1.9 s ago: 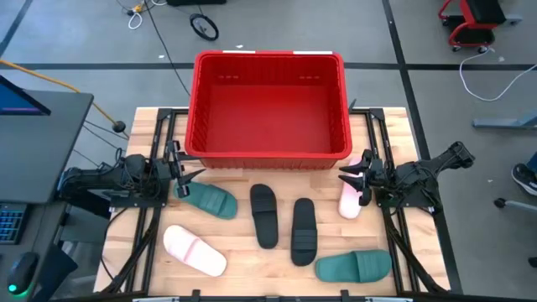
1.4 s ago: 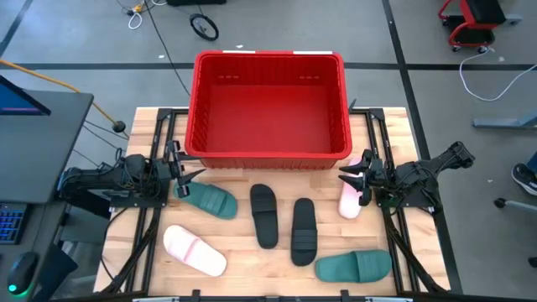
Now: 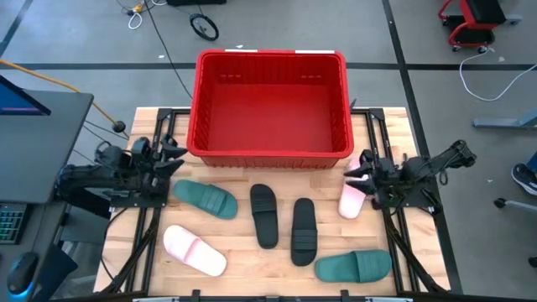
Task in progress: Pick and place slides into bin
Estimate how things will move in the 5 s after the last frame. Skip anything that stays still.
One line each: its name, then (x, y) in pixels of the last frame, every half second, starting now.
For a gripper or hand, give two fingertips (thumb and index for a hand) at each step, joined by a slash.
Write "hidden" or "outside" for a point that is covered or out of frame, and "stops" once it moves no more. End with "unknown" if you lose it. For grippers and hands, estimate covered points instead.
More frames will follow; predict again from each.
black slide sandal: (304, 232) (304, 232) (304, 232) (304, 232) (304, 232) (304, 232) (304, 232) (306, 216) (314, 145) (311, 99) (297, 100)
robot's left gripper: (188, 151)/(184, 161) (205, 146)/(203, 157) (213, 131)/(210, 142) (220, 134)/(218, 145) (226, 139)/(224, 149) stops
robot's right gripper: (348, 184)/(345, 176) (338, 213)/(334, 204) (321, 240)/(317, 232) (318, 242)/(317, 234) (312, 244)/(309, 232) (306, 238)/(304, 227) (306, 242)/(304, 234) (305, 239)/(305, 238) (306, 176)/(306, 176) (302, 91)/(302, 91) (283, 102)/(283, 102)

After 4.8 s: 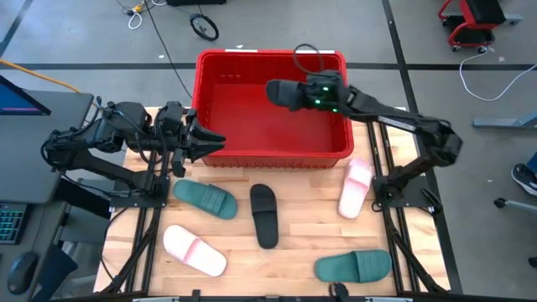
black slide sandal: (300, 95) (298, 104) (295, 110) (292, 114) stops
robot's left gripper: (226, 139)/(225, 146) (226, 141)/(225, 147) (226, 142)/(225, 148) (226, 142)/(225, 148) (226, 142)/(226, 148) (233, 145)/(233, 151) (243, 150)/(243, 155) stops
robot's right gripper: (288, 95)/(288, 95) (286, 104)/(286, 104) (284, 109)/(285, 109) (285, 109)/(290, 110) (287, 93)/(292, 93) (295, 154)/(294, 148) (283, 208)/(281, 199) (276, 216)/(273, 207) (266, 212)/(263, 200) (263, 211)/(261, 199) (261, 205)/(260, 196)

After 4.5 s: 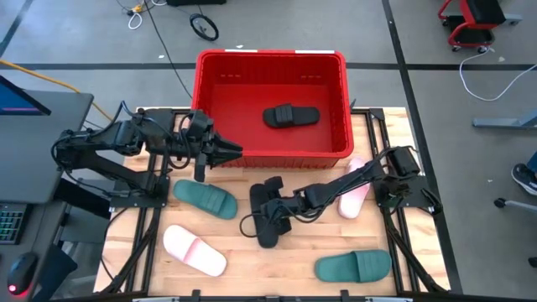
black slide sandal: (264, 216) (265, 213) (265, 211) (273, 209) (288, 194) (295, 179) (300, 176) (301, 175) (300, 176) (300, 177) (299, 158)
robot's left gripper: (243, 149)/(243, 155) (243, 149)/(243, 155) (243, 149)/(243, 154) (241, 155)/(241, 158) (246, 167)/(247, 170) (258, 164)/(264, 170) (258, 158)/(265, 163) (266, 151)/(274, 156) (275, 155)/(278, 157) (276, 156)/(277, 157) (274, 139)/(275, 139)
robot's right gripper: (263, 211)/(261, 199) (261, 205)/(260, 196) (260, 200)/(260, 195) (263, 197)/(263, 196) (289, 184)/(288, 183) (290, 174)/(290, 174) (295, 171)/(295, 170) (295, 171)/(295, 170) (295, 170)/(295, 169) (296, 170)/(295, 165) (314, 166)/(316, 156)

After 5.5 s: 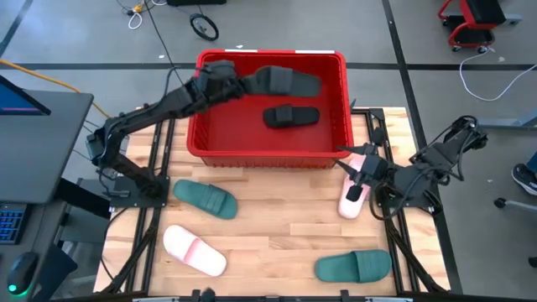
black slide sandal: (285, 82) (284, 84) (282, 86) (281, 87) (280, 91) (285, 95) (290, 96) stops
hand on the left: outside outside outside (251, 289)/(268, 283) (248, 292)/(265, 285) (250, 292)/(267, 286) (251, 288)/(269, 282) (249, 283)/(269, 279) (254, 280)/(275, 279) (258, 279)/(279, 279) outside
robot's left gripper: (256, 80)/(258, 79) (269, 83)/(270, 82) (268, 93)/(270, 92) (265, 85)/(267, 84) (257, 94)/(259, 93) (264, 99)/(268, 98) (267, 101)/(271, 99) (263, 99)/(269, 96) (274, 85)/(279, 82) (299, 42)/(300, 41) (295, 37)/(291, 40)
robot's right gripper: (331, 158)/(336, 147) (332, 156)/(336, 146) (332, 157)/(337, 147) (331, 160)/(335, 150) (331, 161)/(335, 151) (331, 161)/(335, 151) (331, 162)/(334, 152) (329, 168)/(332, 158) (329, 171)/(332, 161) (335, 208)/(337, 200) (337, 213)/(341, 205)

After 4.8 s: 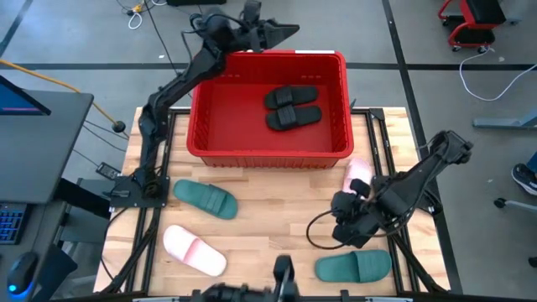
pink slide sandal: (355, 188) (355, 188) (355, 188) (354, 185) (354, 184) (355, 184) (356, 184) (356, 184) (356, 184) (349, 191) (328, 194)
robot's left gripper: (297, 28)/(295, 30) (292, 57)/(286, 61) (296, 101)/(287, 104) (298, 101)/(289, 104) (300, 98)/(291, 102) (293, 114)/(284, 116) (291, 122)/(282, 124) (289, 127)/(280, 129) (289, 127)/(280, 129) (275, 126)/(265, 129) (226, 124)/(211, 129)
robot's right gripper: (333, 214)/(336, 205) (341, 213)/(346, 205) (357, 193)/(361, 186) (359, 187)/(362, 180) (359, 183)/(359, 182) (343, 198)/(344, 197) (345, 213)/(347, 206) (345, 213)/(348, 205) (346, 213)/(349, 205) (346, 214)/(346, 213) (335, 230)/(335, 230)

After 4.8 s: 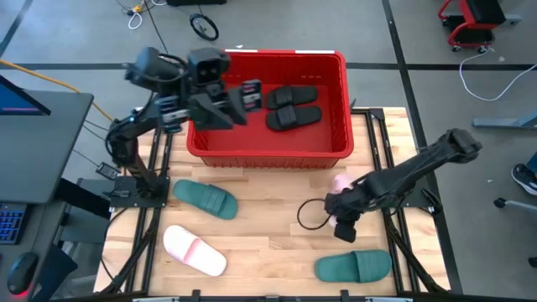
pink slide sandal: (340, 203) (310, 180) (279, 133) (258, 107) (252, 103) (254, 98) (254, 98) (252, 105) stops
robot's left gripper: (244, 122)/(231, 126) (222, 127)/(207, 132) (226, 125)/(215, 131) (225, 125)/(215, 131) (225, 125)/(215, 131) (225, 127)/(214, 133) (225, 127)/(214, 133) (228, 129)/(216, 135) (235, 136)/(223, 142) (264, 184)/(261, 186) (245, 199)/(247, 202)
robot's right gripper: (338, 228)/(338, 227) (345, 222)/(344, 221) (298, 141)/(298, 140) (267, 133)/(267, 132) (257, 126)/(257, 126) (254, 116)/(254, 115) (256, 115)/(256, 115) (253, 125)/(254, 122) (253, 120)/(256, 114) (271, 109)/(274, 103) (282, 122)/(284, 114)

